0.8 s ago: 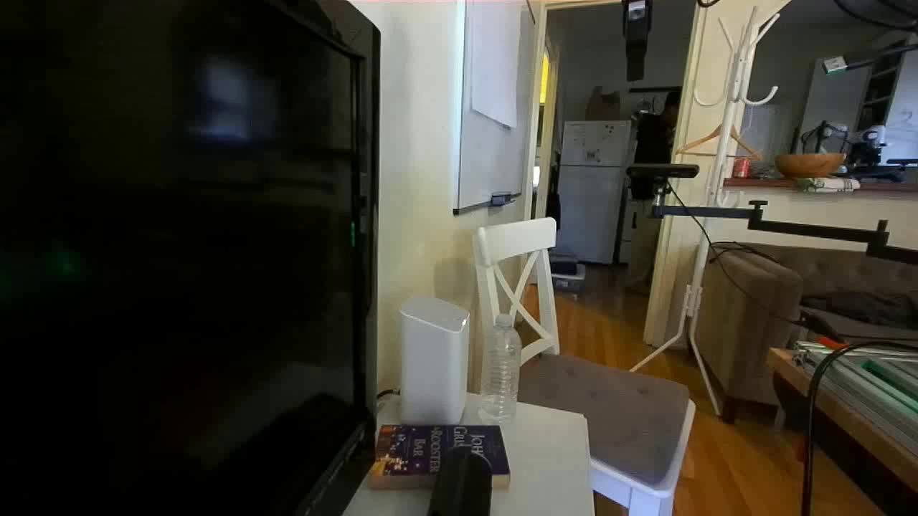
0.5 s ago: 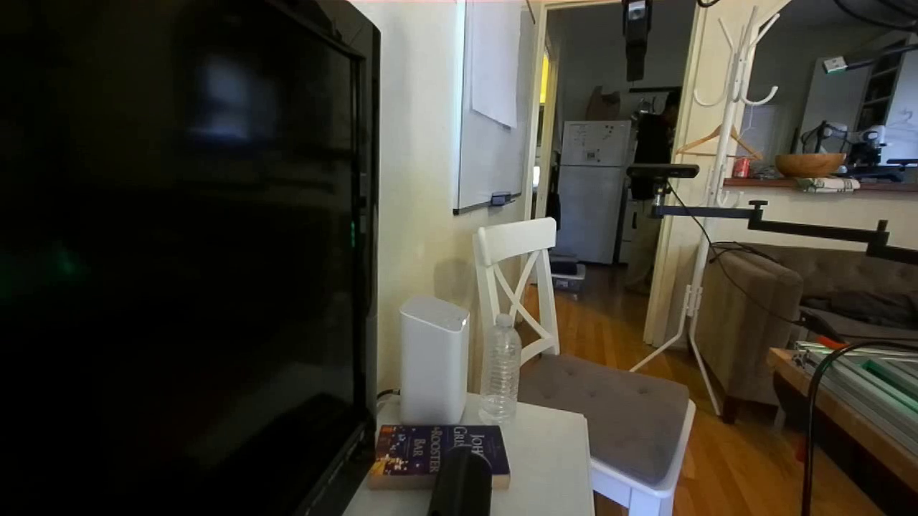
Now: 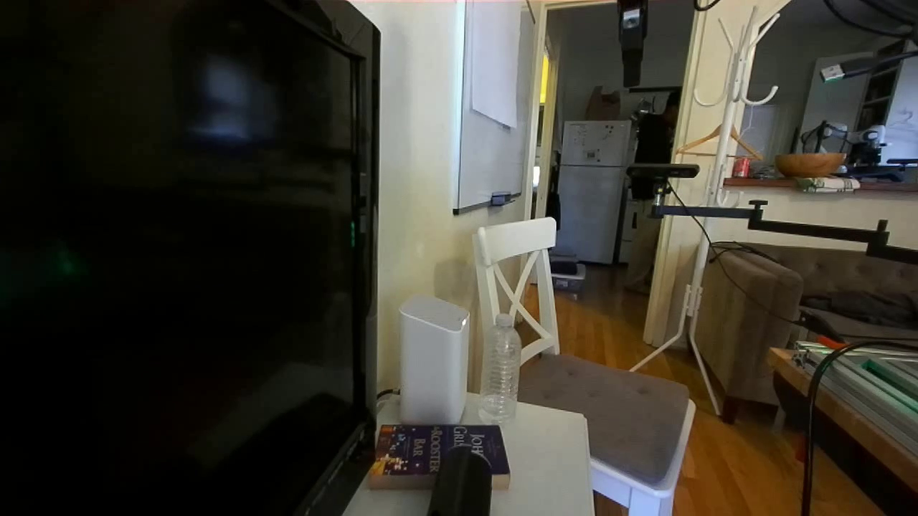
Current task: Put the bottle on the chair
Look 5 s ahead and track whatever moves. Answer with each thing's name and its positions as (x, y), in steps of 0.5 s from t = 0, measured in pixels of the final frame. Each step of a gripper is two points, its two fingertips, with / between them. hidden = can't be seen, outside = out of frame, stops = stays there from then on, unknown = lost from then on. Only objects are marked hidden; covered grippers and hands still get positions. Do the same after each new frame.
gripper: (630, 87)/(628, 57) (590, 166)/(579, 157) (552, 214)/(540, 224) (543, 227)/(530, 239) (527, 245)/(515, 260) (520, 276)/(505, 294) (519, 296)/(503, 315) (527, 302)/(509, 319) (527, 305)/(509, 320) (521, 311)/(506, 326) (510, 315)/(501, 323)

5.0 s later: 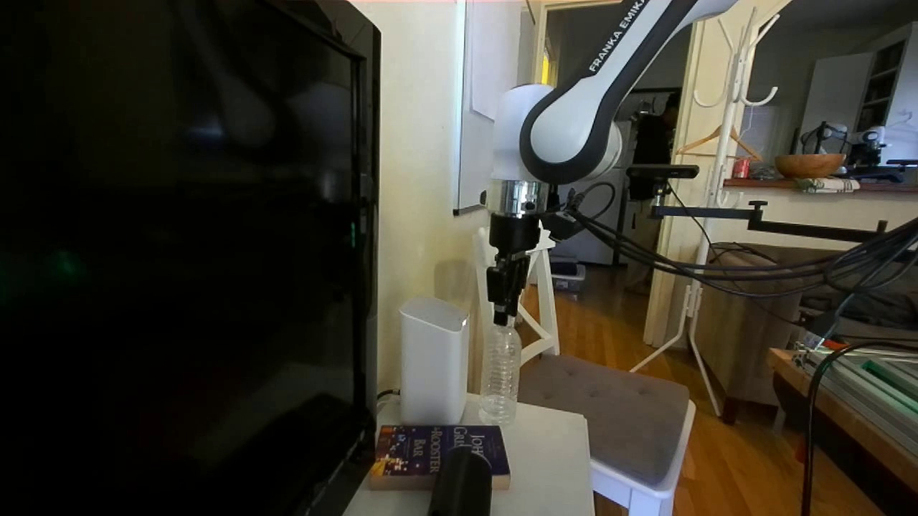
clear plastic bottle: (501, 370) (539, 369) (577, 367) (627, 371) (642, 371) (617, 359) (583, 347) (567, 349) (557, 353) stops
gripper: (510, 315)/(501, 323) (506, 318)/(501, 323) (565, 311)/(558, 316) (626, 320)/(617, 325) (642, 319)/(631, 323) (623, 316)/(611, 318) (595, 310)/(583, 310) (580, 315)/(569, 313) (570, 322)/(560, 319) (567, 326)/(556, 323) (571, 325)/(547, 319)

